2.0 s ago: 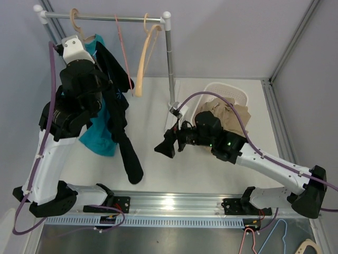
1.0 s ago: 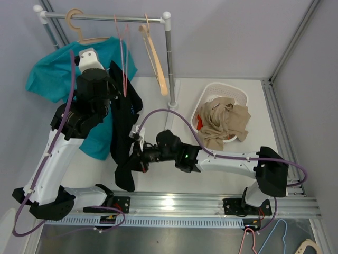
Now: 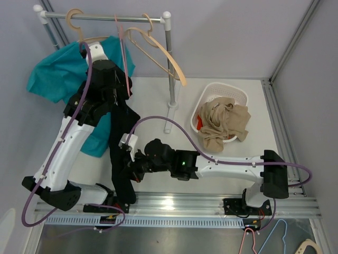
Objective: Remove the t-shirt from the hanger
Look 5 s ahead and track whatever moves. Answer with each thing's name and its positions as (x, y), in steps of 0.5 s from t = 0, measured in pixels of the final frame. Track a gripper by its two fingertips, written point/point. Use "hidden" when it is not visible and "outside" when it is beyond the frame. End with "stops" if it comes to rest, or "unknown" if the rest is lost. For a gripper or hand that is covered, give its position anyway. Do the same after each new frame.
black t-shirt: (121, 135) (125, 141) (130, 141) (131, 134) (128, 137) (125, 140) (143, 147) (181, 131) (217, 93) (219, 100) (212, 117)
teal t-shirt: (83, 89) (83, 89) (83, 89) (83, 88) (84, 88) (83, 88) (88, 92) (93, 93) (95, 89) stops
blue wire hanger: hidden hidden (116, 103) (94, 134) (89, 149) (88, 146) (94, 131) (100, 109) (99, 85) (107, 74) (113, 60)
robot's left gripper: (110, 76)/(110, 76) (120, 73)/(120, 73) (122, 71)/(122, 71) (87, 120)/(87, 120) (85, 132)/(85, 132) (83, 131)/(83, 131) (95, 115)/(95, 115) (95, 90)/(95, 90) (92, 67)/(92, 67) (106, 57)/(106, 57) (113, 40)/(113, 40)
robot's right gripper: (119, 174)/(119, 174) (120, 186)/(120, 186) (135, 176)/(135, 176) (136, 140)/(136, 140) (122, 135)/(134, 128) (127, 142)/(140, 134) (150, 175)/(150, 174) (191, 105)/(193, 105) (224, 79)/(225, 79) (226, 93)/(227, 93) (215, 119)/(216, 120)

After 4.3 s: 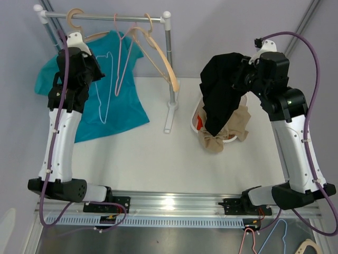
black t-shirt: (223, 90) (215, 110) (211, 115) stops
teal t-shirt: (96, 89) (96, 89) (96, 89) (96, 89) (96, 89) (96, 89) (96, 89) (97, 88) (100, 85) (102, 79) (100, 91)
blue wire hanger: (103, 82) (110, 66) (115, 56) (119, 56) (120, 57) (118, 58) (118, 58) (117, 58) (116, 57) (113, 56) (113, 56)
beige plastic hanger: (86, 48) (86, 48) (86, 48) (86, 48) (86, 48) (86, 48) (86, 48) (86, 48) (86, 46) (80, 40) (72, 55)
robot's left gripper: (99, 66)/(99, 66) (112, 48)/(112, 48) (115, 33)/(115, 33) (120, 40)/(120, 40) (110, 44)/(128, 44) (93, 37)/(115, 37) (71, 39)/(90, 35) (75, 36)/(93, 34) (85, 31)/(89, 30) (88, 29)/(88, 29) (70, 22)/(70, 22)
robot's right gripper: (230, 76)/(231, 76) (217, 115)/(218, 116) (213, 118)/(214, 119) (214, 110)/(231, 117) (220, 94)/(238, 100) (217, 97)/(235, 102) (212, 99)/(229, 103) (210, 99)/(228, 103) (210, 98)/(227, 102) (208, 98)/(225, 103) (197, 105)/(214, 106)

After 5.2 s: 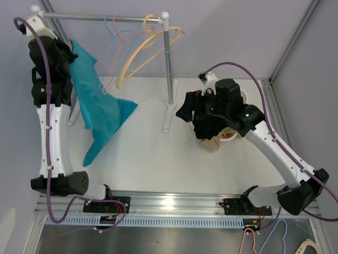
teal t-shirt: (98, 103) (110, 140) (109, 147) (111, 149) (120, 149) (115, 145) (116, 154) (122, 162) (172, 145) (218, 104) (217, 120)
blue wire hanger: (114, 57) (114, 55) (114, 55) (119, 56) (116, 57) (119, 56) (120, 54) (121, 54) (121, 54) (118, 56) (118, 56)
beige plastic hanger: (69, 71) (92, 112) (101, 116) (104, 109) (106, 107) (87, 152) (85, 169) (86, 144) (90, 103) (85, 85) (87, 75)
pink wire hanger: (121, 54) (122, 54) (124, 54) (126, 55) (124, 55) (128, 53) (126, 53) (131, 55) (128, 53) (129, 55) (125, 55)
light orange plastic hanger: (148, 51) (148, 49) (146, 50) (149, 54) (150, 55) (155, 54) (158, 52) (158, 53) (155, 54) (154, 55) (147, 54)
robot's left gripper: (65, 45)/(65, 45) (85, 86)/(85, 86) (88, 88)/(88, 88) (98, 80)/(98, 80) (99, 77)/(99, 77) (84, 121)/(84, 121) (81, 137)/(81, 137) (85, 109)/(85, 109) (90, 78)/(90, 78) (76, 58)/(76, 58) (80, 48)/(80, 48)
robot's right gripper: (177, 114)/(192, 109) (134, 161)/(140, 144) (107, 171)/(111, 156) (129, 180)/(129, 180) (150, 180)/(150, 180) (130, 125)/(130, 125) (122, 149)/(135, 140) (124, 170)/(124, 169) (176, 117)/(176, 117) (227, 75)/(227, 75) (214, 116)/(215, 116)

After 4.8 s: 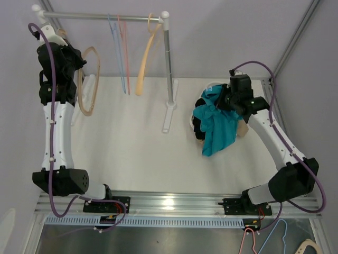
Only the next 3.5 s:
beige plastic hanger: (87, 78) (88, 69) (92, 64) (95, 57) (99, 53) (101, 54) (96, 55) (99, 55)
robot's left gripper: (79, 52)/(79, 52) (82, 42)/(82, 42) (88, 40)/(88, 40) (93, 33)/(93, 33) (99, 29)/(101, 29) (86, 37)/(104, 34) (84, 79)/(101, 74) (108, 126)/(122, 130)
robot's right gripper: (216, 104)/(217, 104) (212, 118)/(212, 118) (216, 107)/(223, 110) (212, 107)/(226, 111) (212, 104)/(229, 109) (216, 96)/(234, 100) (219, 87)/(238, 91) (217, 116)/(235, 117)

